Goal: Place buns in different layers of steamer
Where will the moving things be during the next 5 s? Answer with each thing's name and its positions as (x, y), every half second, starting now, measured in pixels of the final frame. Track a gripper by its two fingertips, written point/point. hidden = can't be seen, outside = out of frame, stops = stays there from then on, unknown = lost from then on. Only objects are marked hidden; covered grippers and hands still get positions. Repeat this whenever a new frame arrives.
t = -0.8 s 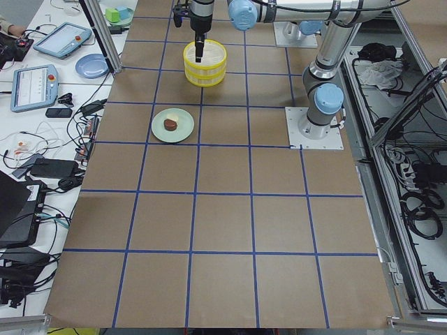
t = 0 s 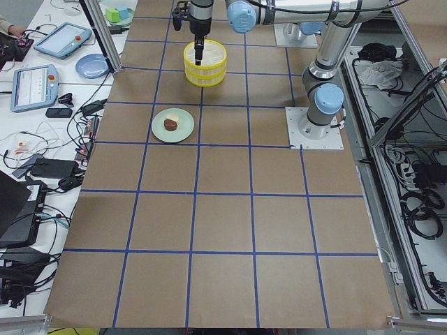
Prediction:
yellow steamer layer: (205, 59) (205, 59) (205, 59) (207, 49) (211, 33) (214, 20) (217, 12) (218, 9) (219, 5) (218, 6) (215, 10)
white bun: (172, 117) (172, 117) (172, 117) (172, 117) (172, 117) (172, 117) (176, 108) (184, 87) (193, 66) (197, 60) (199, 63)
left gripper: (198, 65)/(199, 59) (185, 79)/(190, 71) (172, 93)/(182, 83) (166, 107)/(177, 97) (167, 117)/(176, 109) (170, 118)/(175, 112) (175, 108)/(177, 104) (183, 86)/(185, 82) (191, 64)/(193, 60) (196, 59)/(197, 54) (199, 63)/(199, 57)
right gripper: outside outside outside (208, 36)/(207, 32) (212, 27)/(211, 23) outside outside outside outside outside outside

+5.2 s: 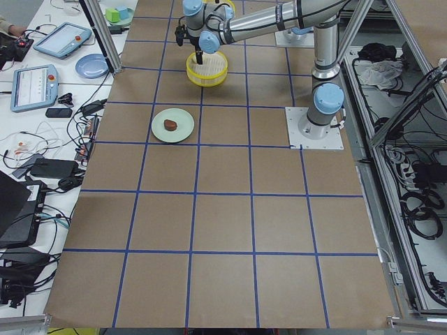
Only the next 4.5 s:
yellow steamer layer: (214, 11) (208, 35) (204, 53) (206, 57) stops
brown bun: (170, 125) (170, 125) (170, 125) (170, 125) (170, 119) (170, 113) (175, 93) (187, 57) (202, 50) (210, 57)
left gripper: (200, 64)/(200, 58) (184, 92)/(185, 85) (170, 115)/(173, 108) (162, 128)/(169, 120) (163, 122)/(169, 116) (165, 116)/(169, 110) (171, 96)/(174, 91) (185, 60)/(187, 54) (199, 51)/(201, 45) (204, 52)/(206, 47)

